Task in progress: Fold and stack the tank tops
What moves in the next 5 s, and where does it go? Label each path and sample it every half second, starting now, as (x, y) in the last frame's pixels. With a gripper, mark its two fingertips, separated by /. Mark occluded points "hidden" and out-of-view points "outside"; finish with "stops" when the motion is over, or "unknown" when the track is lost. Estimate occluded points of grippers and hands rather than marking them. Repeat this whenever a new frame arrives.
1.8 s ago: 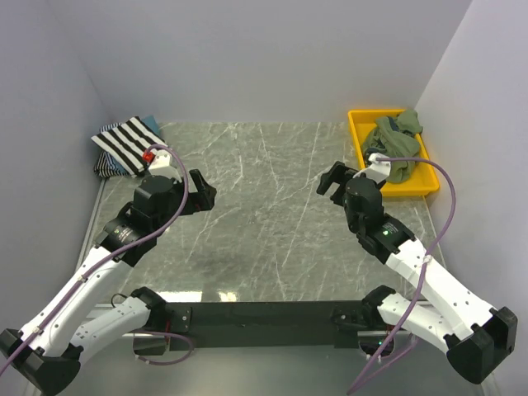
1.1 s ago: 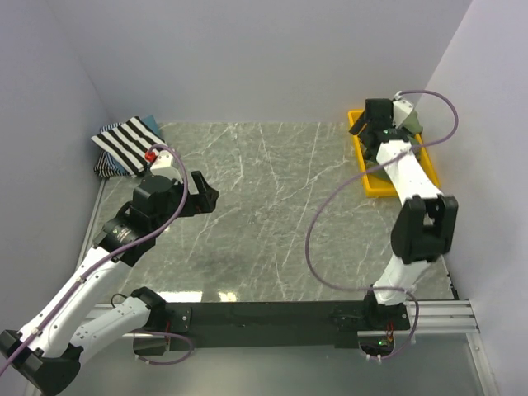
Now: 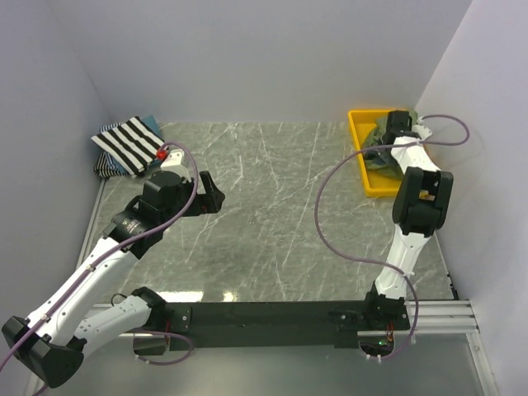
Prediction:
olive green tank top: (391, 147) (386, 134) (313, 179) (253, 216) stops
robot's left gripper: (196, 197)/(223, 195) (190, 194)/(218, 191) (180, 190)/(206, 183) (192, 205)/(199, 200) (171, 224)/(177, 215) (162, 225)/(171, 208) (170, 227)/(178, 211) (176, 220)/(176, 220) stops
robot's right gripper: (390, 162)/(390, 162) (396, 59)/(396, 59) (313, 47)/(313, 47) (323, 186)/(335, 191) (240, 172)/(254, 172) (207, 194)/(221, 192) (215, 195)/(218, 194) (225, 192)/(225, 192) (201, 188)/(210, 185) (209, 207)/(211, 206) (241, 193)/(241, 193)

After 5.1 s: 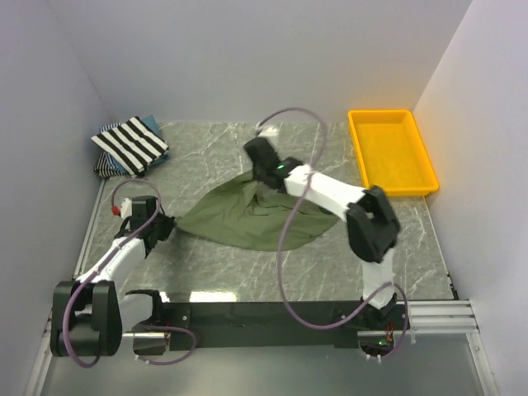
olive green tank top: (257, 215) (256, 153) (245, 127) (243, 138) (249, 107) (247, 70) (241, 75) (244, 104) (241, 126) (245, 79) (249, 180)
robot's left gripper: (174, 222)/(174, 222) (147, 135)/(147, 135) (123, 101)/(123, 101) (116, 70)/(116, 70) (171, 24)/(171, 24) outside outside outside (156, 32)/(156, 32) (130, 34)/(130, 34) (192, 219)/(192, 219)
robot's right gripper: (261, 171)/(261, 171) (311, 82)/(311, 82) (355, 74)/(355, 74) (362, 54)/(362, 54) (329, 16)/(329, 16) (360, 0)/(360, 0) (385, 13)/(385, 13) outside (326, 18)/(326, 18) (369, 41)/(369, 41) (330, 217)/(330, 217)

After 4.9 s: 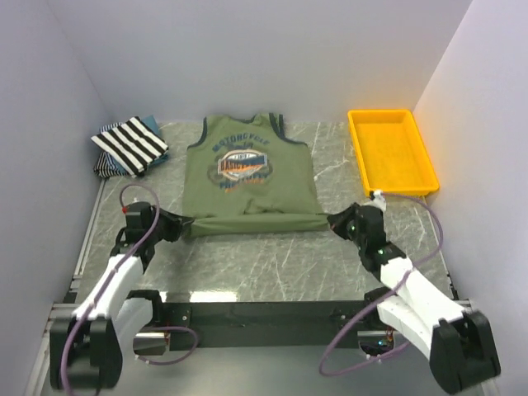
olive green tank top: (249, 179) (247, 188) (246, 194) (246, 195) (246, 196) (247, 198) stops
robot's left gripper: (192, 219)/(192, 219) (182, 240)/(183, 240) (174, 236)/(182, 223) (170, 234)/(175, 227) (183, 242)/(186, 239) (187, 245)/(187, 245) (186, 243)/(186, 243) (182, 256)/(188, 251) (179, 262)/(190, 251) (179, 262)/(189, 251) (184, 261)/(186, 259)
robot's right gripper: (330, 217)/(330, 217) (322, 239)/(324, 241) (322, 235)/(331, 241) (310, 232)/(322, 235) (313, 237)/(313, 237) (315, 257)/(316, 258) (315, 252)/(323, 255) (313, 253)/(321, 255) (307, 255)/(315, 256) (316, 253)/(316, 253) (336, 235)/(336, 235)

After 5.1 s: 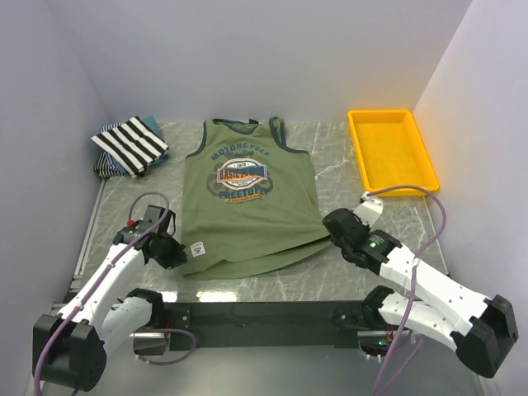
olive green tank top: (248, 200) (251, 201) (251, 201) (251, 201) (251, 201) (251, 196) (253, 160) (266, 118) (265, 122) (242, 99) (250, 96)
robot's left gripper: (184, 261)/(185, 260) (184, 266)/(190, 260) (189, 277)/(195, 273) (191, 279)/(197, 274) (189, 280)/(195, 275) (192, 271)/(192, 271) (161, 146)/(161, 146) (120, 34)/(120, 34) (175, 6)/(175, 6) (92, 21)/(92, 21) (104, 20)/(104, 20)
robot's right gripper: (343, 232)/(343, 232) (348, 226)/(348, 226) (346, 222)/(346, 222) (345, 221)/(345, 221) (345, 223)/(345, 223) (344, 223)/(344, 223) (360, 169)/(360, 169) (424, 77)/(424, 77) (461, 40)/(461, 40) (383, 46)/(383, 46) (412, 63)/(412, 63)

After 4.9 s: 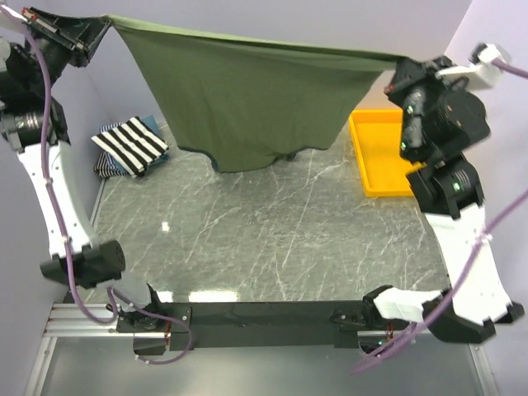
olive green tank top: (248, 94) (262, 114) (247, 133) (261, 110) (269, 101) (274, 117) (255, 120) (251, 81) (255, 103) (260, 151) (260, 179)
robot's left gripper: (105, 18)/(105, 18) (87, 17)/(87, 17) outside (117, 30)/(117, 30) outside (78, 7)/(78, 7) (100, 1)/(100, 1) outside (114, 11)/(114, 11) (158, 151)/(158, 151) (173, 222)/(173, 222)
robot's right gripper: (407, 57)/(407, 57) (470, 63)/(470, 63) (387, 4)/(387, 4) (337, 27)/(337, 27) (402, 18)/(402, 18) (479, 38)/(479, 38) (419, 21)/(419, 21) outside (392, 17)/(392, 17) (361, 162)/(361, 162) (345, 235)/(345, 235)

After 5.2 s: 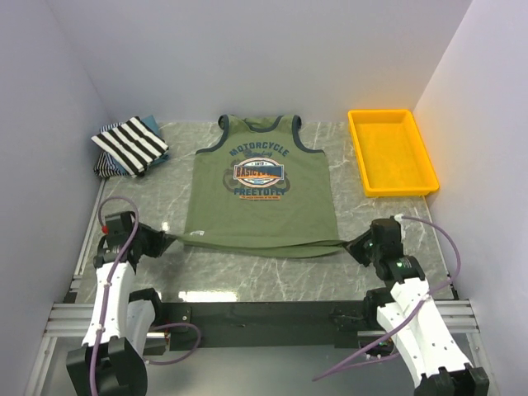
robot's left gripper: (174, 237)/(174, 237) (178, 252)/(178, 252) (179, 262)/(185, 250) (166, 200)/(173, 188) (173, 150)/(184, 142) (171, 148)/(183, 139) (171, 143)/(182, 134) stops
robot's right gripper: (345, 245)/(345, 245) (345, 265)/(346, 266) (346, 258)/(350, 263) (289, 228)/(294, 230) (181, 239)/(186, 238) (176, 260)/(181, 257) (174, 261)/(179, 259) (175, 268)/(181, 265) (177, 264)/(183, 261) stops

